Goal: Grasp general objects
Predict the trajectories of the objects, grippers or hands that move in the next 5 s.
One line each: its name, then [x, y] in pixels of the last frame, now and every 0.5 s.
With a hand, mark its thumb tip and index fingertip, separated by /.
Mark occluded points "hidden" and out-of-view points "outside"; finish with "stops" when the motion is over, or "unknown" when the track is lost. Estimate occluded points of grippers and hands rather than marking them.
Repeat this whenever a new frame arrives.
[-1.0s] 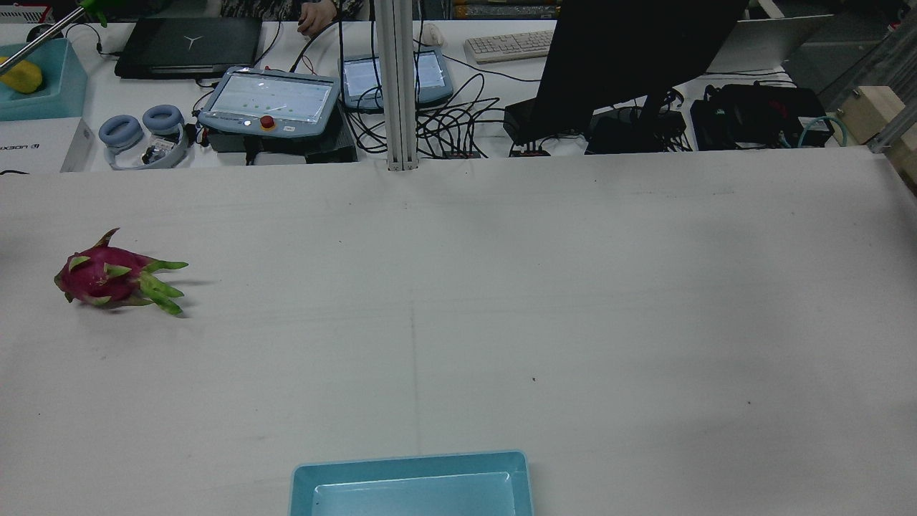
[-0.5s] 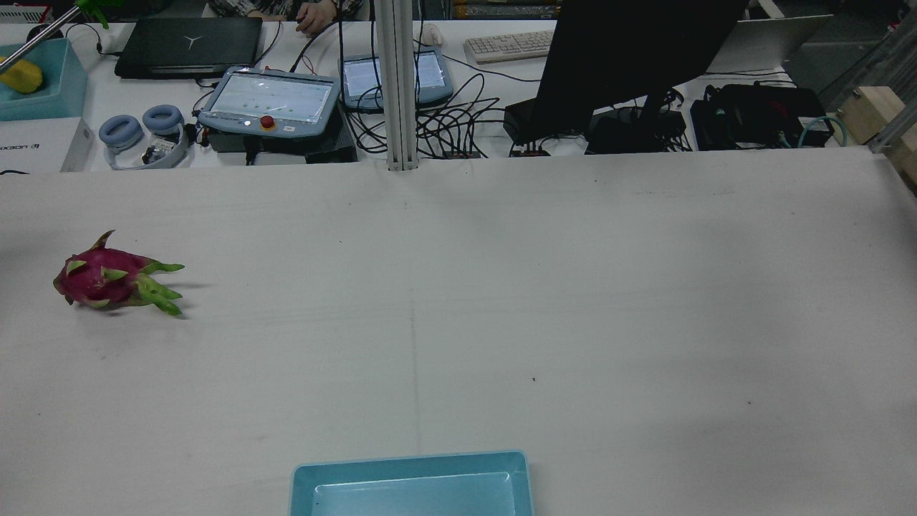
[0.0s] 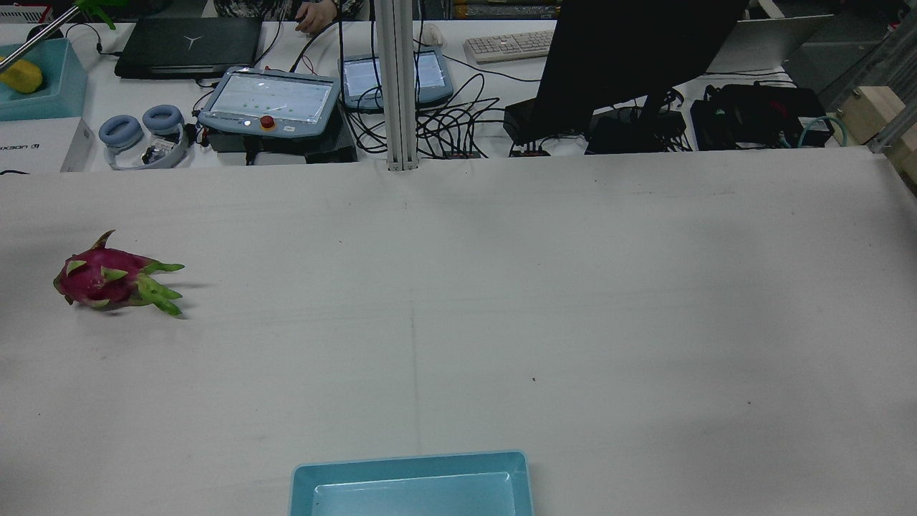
white and black five-fingered robot hand: outside outside outside [53, 284]/[168, 178] [45, 292]/[164, 190] [44, 303]/[157, 218] [42, 309]/[148, 236] [47, 319]/[149, 253] [57, 329]/[153, 265] [60, 331]/[144, 272] [58, 330]/[134, 270]

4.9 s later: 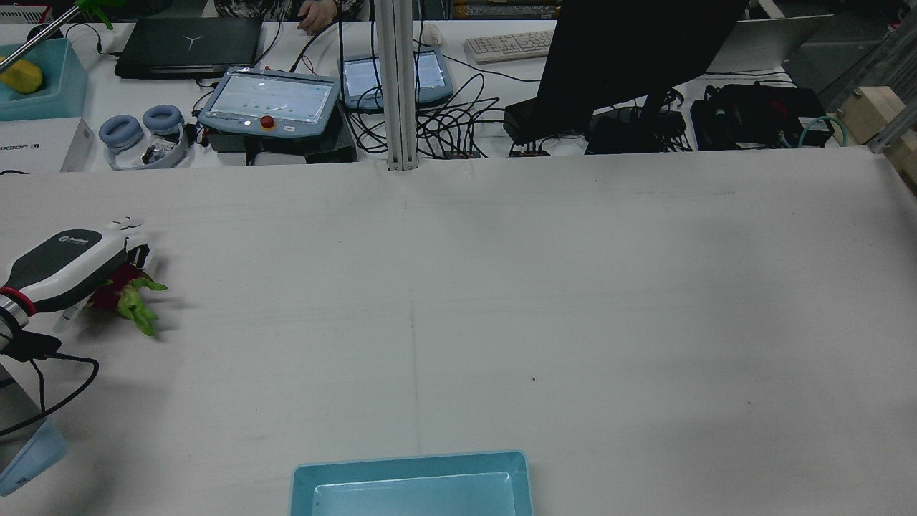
pink dragon fruit: [110, 288] [100, 288] [124, 283] [160, 304] [188, 346] [201, 410] [277, 490] [351, 514] [392, 515] [431, 510] [453, 507]
white and black five-fingered robot hand: [59, 330]/[138, 269] [58, 332]/[120, 270] [79, 320]/[136, 260] [112, 338]/[174, 281] [133, 378]/[196, 319] [132, 443]/[192, 373] [211, 503]/[260, 455] [289, 515]/[335, 506] [312, 515]/[401, 515] [243, 479]/[326, 432] [198, 454]/[272, 377]

